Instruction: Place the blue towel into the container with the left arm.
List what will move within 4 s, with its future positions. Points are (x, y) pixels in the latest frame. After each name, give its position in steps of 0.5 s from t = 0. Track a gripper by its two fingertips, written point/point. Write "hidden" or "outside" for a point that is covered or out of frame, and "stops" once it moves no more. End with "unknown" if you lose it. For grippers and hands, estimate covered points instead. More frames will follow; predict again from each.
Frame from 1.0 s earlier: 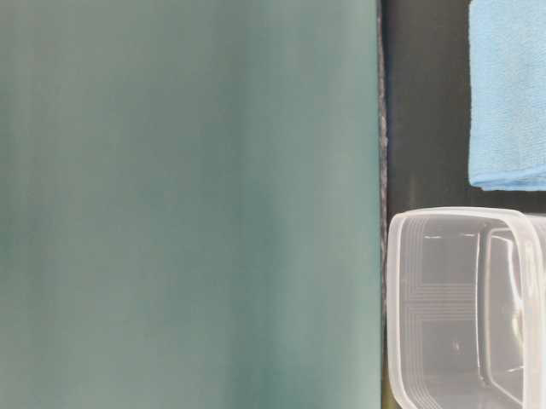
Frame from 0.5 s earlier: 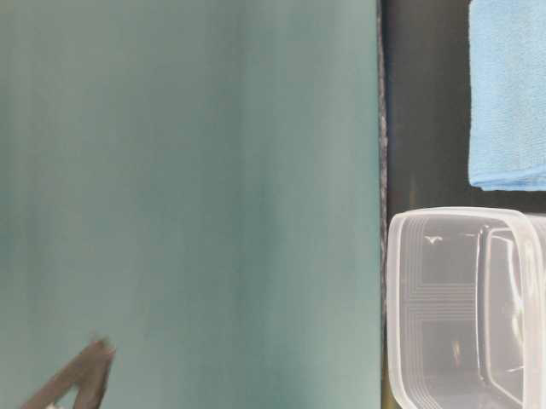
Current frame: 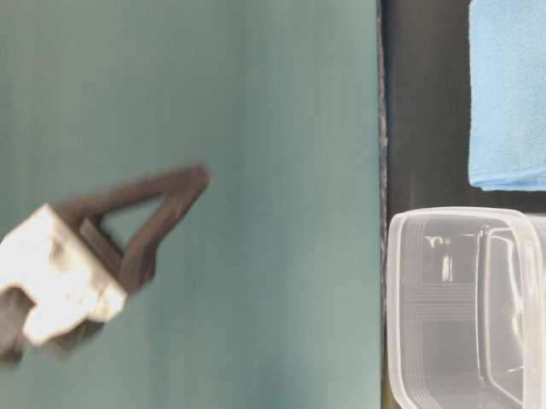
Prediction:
blue folded towel: (508, 94) (508, 94) (510, 94) (483, 87) (314, 148) (356, 262) (415, 310) (500, 314) (500, 314)
black robot gripper: (207, 176)/(202, 169) (416, 74)/(407, 66) (527, 49)/(523, 42) (485, 56)/(481, 52) (290, 150)/(285, 148) (332, 281)/(327, 278) (362, 327)/(353, 321) (306, 318)/(288, 306) (178, 344)/(170, 335)

